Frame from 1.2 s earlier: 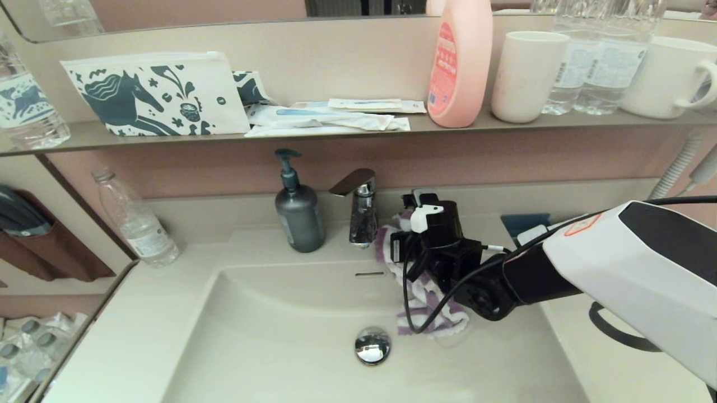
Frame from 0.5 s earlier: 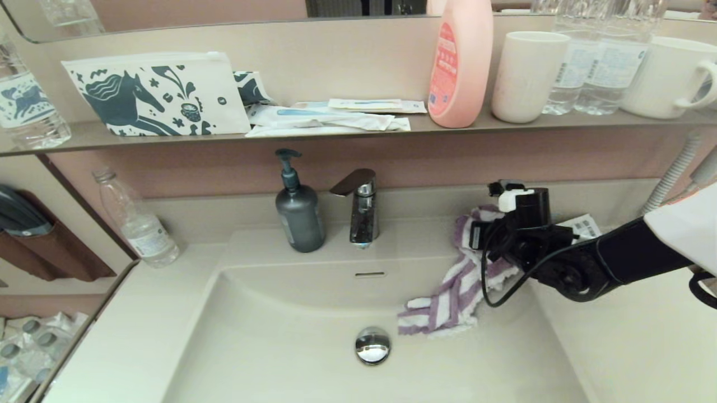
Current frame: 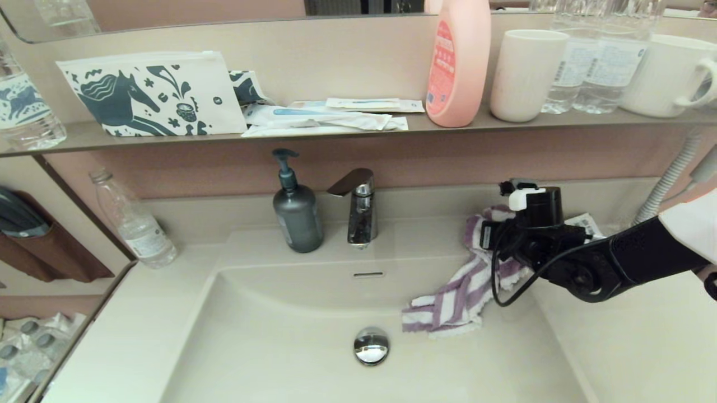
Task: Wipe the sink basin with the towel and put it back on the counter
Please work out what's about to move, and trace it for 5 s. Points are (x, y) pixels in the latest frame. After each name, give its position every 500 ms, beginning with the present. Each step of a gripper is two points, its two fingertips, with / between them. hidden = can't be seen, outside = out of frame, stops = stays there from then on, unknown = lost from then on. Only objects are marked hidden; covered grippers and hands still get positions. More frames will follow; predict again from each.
purple and white striped towel: (474, 276) (447, 279) (421, 281) (431, 277) (462, 277) (491, 279) (534, 278) (596, 283) (652, 293) (681, 300) (688, 311)
robot's right gripper: (485, 242)/(491, 242) (412, 256)/(418, 255) (391, 268)/(397, 267) (424, 244)/(430, 244) (468, 252)/(473, 252) (523, 247)/(530, 248) (557, 238)/(565, 239) (697, 248)/(710, 248) outside outside outside

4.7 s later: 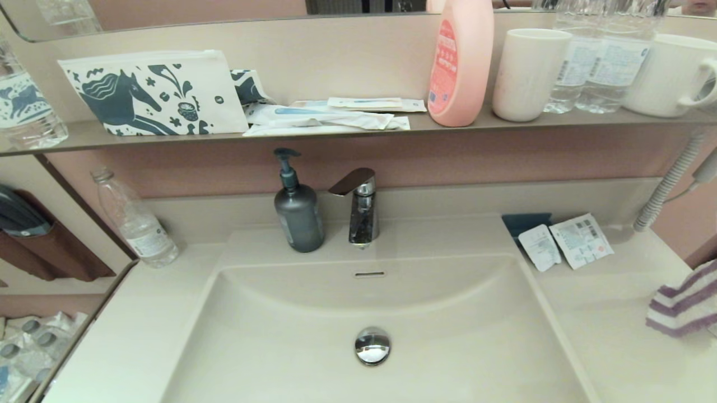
purple and white striped towel: (689, 303) (687, 318) stops
robot's right gripper: outside outside outside (716, 290)/outside outside outside outside outside outside outside outside

